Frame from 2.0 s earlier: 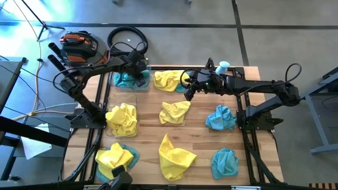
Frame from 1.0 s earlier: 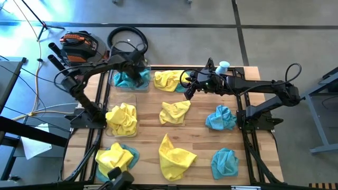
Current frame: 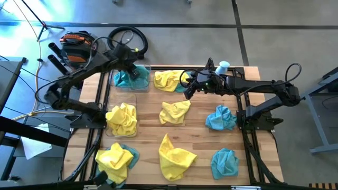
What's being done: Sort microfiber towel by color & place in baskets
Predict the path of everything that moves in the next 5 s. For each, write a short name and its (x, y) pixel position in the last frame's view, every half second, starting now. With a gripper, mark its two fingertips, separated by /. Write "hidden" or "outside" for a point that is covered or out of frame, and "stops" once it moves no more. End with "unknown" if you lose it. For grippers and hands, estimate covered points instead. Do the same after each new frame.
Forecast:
yellow microfiber towel: (170, 80) (170, 80) (170, 80) (170, 80) (170, 80) (170, 80) (170, 79) (168, 78) (167, 77) (156, 83) (142, 91)
robot's left gripper: (135, 67)/(136, 67) (134, 69)/(134, 70) (142, 74)/(142, 74) (144, 81)/(146, 82) (142, 68)/(145, 70) (159, 69)/(162, 72) (166, 72)/(169, 75) (166, 81)/(166, 81) (166, 70)/(166, 70) (141, 77)/(141, 77) (123, 88)/(123, 88)
robot's right gripper: (182, 84)/(186, 80) (196, 101)/(199, 98) (199, 102)/(200, 101) (200, 102)/(202, 100) (201, 101)/(202, 100) (201, 100)/(202, 98) (201, 100)/(202, 98) (201, 100)/(202, 99) (201, 101)/(202, 99) (200, 103)/(201, 102) (202, 102)/(202, 102)

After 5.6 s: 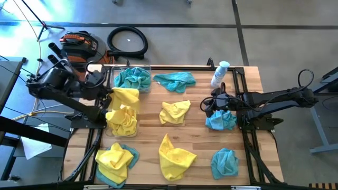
robot's left gripper: (114, 90)/(114, 90) (110, 97)/(110, 97) (122, 106)/(122, 106) (127, 109)/(127, 109) (128, 108)/(128, 109) (126, 106)/(129, 106) (125, 102)/(128, 102) (143, 107)/(145, 109) (150, 116)/(151, 119) stops
robot's right gripper: (203, 103)/(203, 103) (204, 101)/(204, 101) (205, 102)/(205, 102) (207, 103)/(207, 103) (206, 103)/(207, 103) (206, 103)/(206, 102) (206, 104)/(206, 104) (206, 107)/(206, 106) (206, 108)/(206, 108) (209, 111)/(209, 111) (216, 115)/(216, 114)

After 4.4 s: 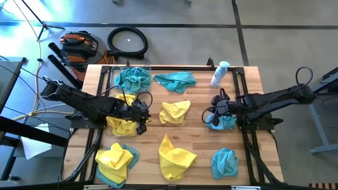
light blue microfiber towel: (221, 119) (221, 119) (221, 119) (219, 118) (218, 118) (212, 110) (200, 101) (188, 102) (190, 101) (176, 91) (144, 72)
robot's left gripper: (151, 117)/(152, 120) (151, 116)/(152, 120) (151, 116)/(152, 119) (152, 116)/(152, 119) (154, 109)/(156, 113) (158, 106)/(160, 110) (175, 97)/(178, 105) (189, 94)/(191, 102) (191, 99)/(191, 104) (176, 85)/(176, 86) (140, 61)/(140, 61)
robot's right gripper: (208, 110)/(208, 110) (215, 115)/(215, 115) (220, 116)/(223, 113) (219, 124)/(222, 120) (215, 122)/(215, 121) (215, 107)/(215, 107) (204, 101)/(204, 101) (191, 101)/(191, 101) (191, 101)/(191, 101) (193, 102)/(194, 97) (196, 91)/(200, 87)

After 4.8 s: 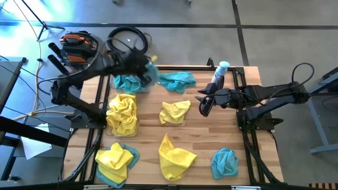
light blue microfiber towel: (149, 74) (138, 70) (140, 75) stops
robot's left gripper: (148, 69)/(148, 69) (142, 64)/(142, 64) (146, 75)/(146, 75) (148, 79)/(148, 79) (148, 79)/(148, 80) (146, 77)/(147, 81) (142, 68)/(143, 72) (140, 69)/(141, 73) (142, 81)/(143, 83) (138, 74)/(139, 76) (135, 78)/(137, 80)
robot's right gripper: (195, 97)/(198, 92) (198, 88)/(202, 84) (198, 86)/(202, 83) (200, 83)/(205, 80) (202, 81)/(206, 78) (202, 82)/(206, 79) (203, 82)/(207, 79) (203, 83)/(208, 80) (203, 85)/(207, 82) (203, 85)/(208, 82) (206, 86)/(210, 82)

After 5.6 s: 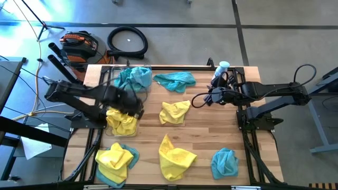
yellow microfiber towel: (114, 162) (114, 162) (113, 162) (114, 161) (118, 151) (124, 134) (124, 112) (120, 104) (122, 114) (120, 116) (118, 118)
robot's left gripper: (130, 109)/(133, 111) (114, 133)/(117, 134) (108, 152)/(113, 155) (107, 161)/(108, 162) (112, 153)/(112, 153) (124, 119)/(124, 119) (118, 99)/(118, 99) (109, 101)/(109, 101) (119, 115)/(119, 115) (124, 127)/(124, 127) (124, 128)/(127, 129)

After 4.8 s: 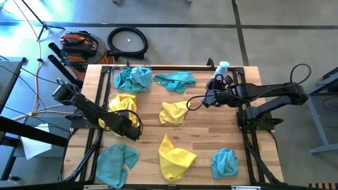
robot's left gripper: (124, 128)/(125, 128) (123, 127)/(128, 128) (113, 125)/(117, 125) (119, 133)/(123, 133) (117, 131)/(121, 130) (122, 121)/(126, 122) (135, 113)/(138, 116) (137, 101)/(139, 105) (129, 89)/(131, 93) (127, 86)/(129, 91) (130, 86)/(131, 90)
robot's right gripper: (206, 88)/(210, 84) (206, 88)/(210, 84) (206, 88)/(210, 84) (206, 88)/(210, 84) (206, 88)/(210, 84) (205, 88)/(209, 84) (200, 90)/(204, 87) (183, 97)/(187, 94) (173, 102)/(177, 99) (175, 113)/(179, 110) (177, 110)/(178, 110)

